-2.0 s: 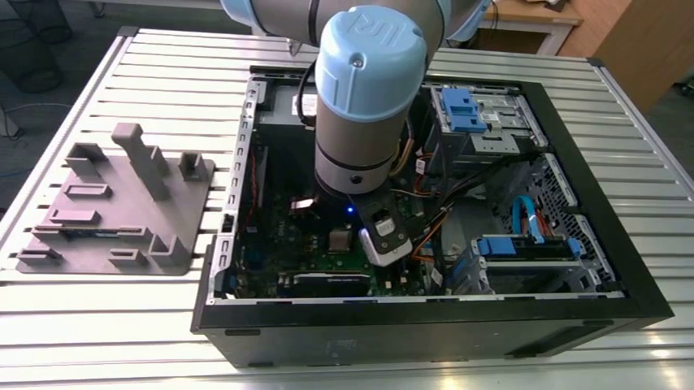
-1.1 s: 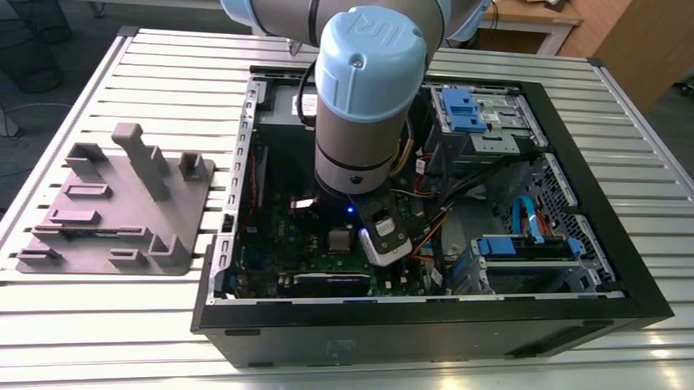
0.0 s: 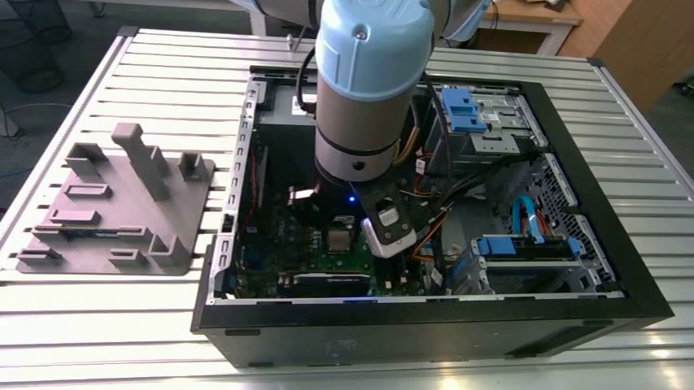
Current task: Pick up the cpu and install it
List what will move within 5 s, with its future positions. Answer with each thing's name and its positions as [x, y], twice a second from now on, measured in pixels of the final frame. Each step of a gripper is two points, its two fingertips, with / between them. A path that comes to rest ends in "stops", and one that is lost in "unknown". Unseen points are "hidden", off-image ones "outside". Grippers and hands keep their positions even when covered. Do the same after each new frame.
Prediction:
gripper: [360, 241]/[331, 241] [360, 241]/[331, 241] [354, 241]/[336, 241] [346, 241]/[344, 241] [345, 241]/[345, 241] [346, 240]/[345, 240] [346, 240]/[345, 240] [346, 238]/[345, 238] [346, 233]/[346, 233] stops

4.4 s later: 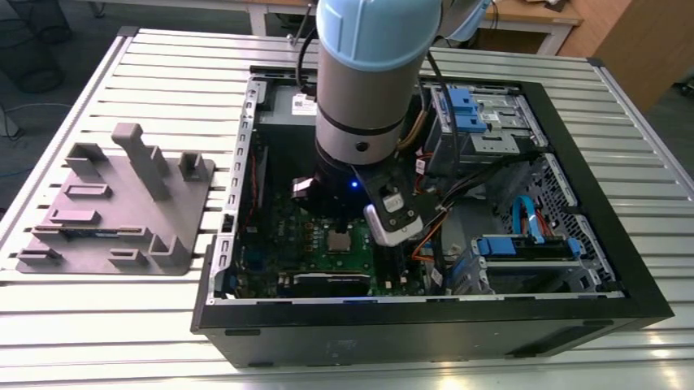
gripper: [346, 233]/[346, 233] [347, 231]/[347, 231] [349, 230]/[349, 230] [351, 229]/[351, 229] [352, 229]/[351, 229] [352, 229]/[352, 229] [352, 228]/[352, 228] [354, 227]/[353, 227] [358, 226]/[358, 226] stops

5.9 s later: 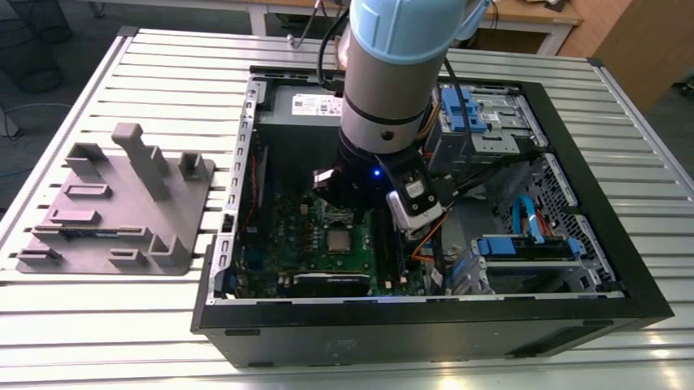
gripper: [362, 222]/[362, 222] [362, 222]/[362, 222] [362, 221]/[362, 221] [366, 220]/[366, 220] [369, 218]/[369, 218] [370, 215]/[370, 215] [370, 214]/[369, 214] [369, 214]/[368, 214] [369, 213]/[368, 213] [368, 210]/[368, 210] [368, 205]/[367, 205]

